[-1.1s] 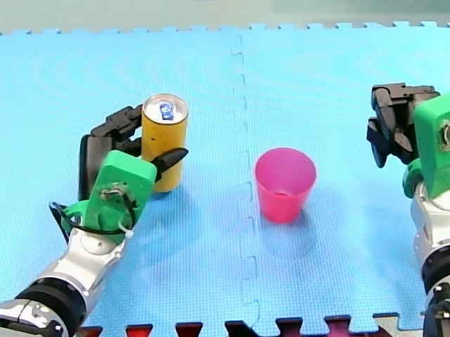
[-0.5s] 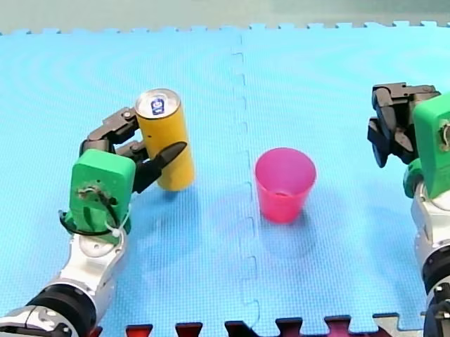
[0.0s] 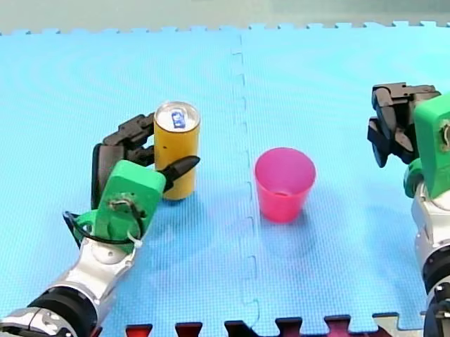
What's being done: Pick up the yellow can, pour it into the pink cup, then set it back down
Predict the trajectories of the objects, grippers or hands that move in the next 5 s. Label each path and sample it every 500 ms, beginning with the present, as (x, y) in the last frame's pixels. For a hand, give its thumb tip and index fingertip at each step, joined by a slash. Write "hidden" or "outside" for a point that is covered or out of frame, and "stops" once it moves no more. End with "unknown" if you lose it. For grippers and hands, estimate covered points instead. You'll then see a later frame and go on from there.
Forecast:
yellow can: (176, 151) (178, 154) (183, 157) (185, 160) (187, 163) (188, 165) (188, 164) (185, 162) stops
left hand: (199, 159)/(174, 114) (201, 162)/(175, 116) (205, 162)/(176, 120) (205, 164)/(175, 124) (206, 167)/(177, 126) (211, 174)/(186, 126) (213, 177)/(192, 125) (208, 172)/(183, 124) (204, 167)/(175, 124) (204, 166)/(175, 124) (207, 168)/(180, 122)
right hand: (382, 166)/(411, 150) (385, 166)/(415, 149) (390, 165)/(421, 149) (394, 164)/(425, 148) (394, 165)/(426, 148) (394, 165)/(426, 149) (396, 164)/(428, 148) stops

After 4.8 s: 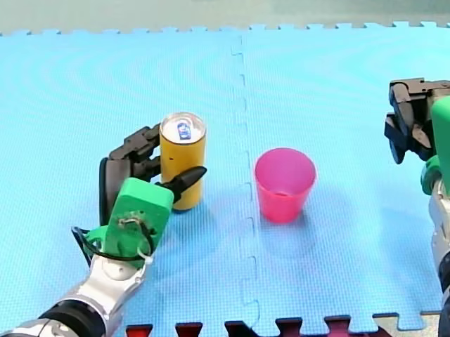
yellow can: (183, 161) (185, 160) (185, 160) (186, 161) (186, 163) (179, 165) stops
left hand: (206, 169)/(179, 122) (208, 167)/(181, 121) (208, 167)/(180, 122) (209, 170)/(183, 122) (210, 173)/(185, 123) (205, 162)/(166, 103) (197, 154)/(146, 94) (194, 157)/(142, 93) (171, 177)/(123, 103) (162, 188)/(116, 110) (162, 186)/(119, 110)
right hand: (399, 163)/(430, 147) (401, 164)/(432, 147) (403, 163)/(434, 147) (403, 163)/(435, 147) (404, 164)/(435, 147) (407, 162)/(438, 146) (408, 163)/(439, 147) (405, 163)/(436, 147) (397, 164)/(428, 147) (393, 164)/(424, 147) (393, 165)/(425, 148)

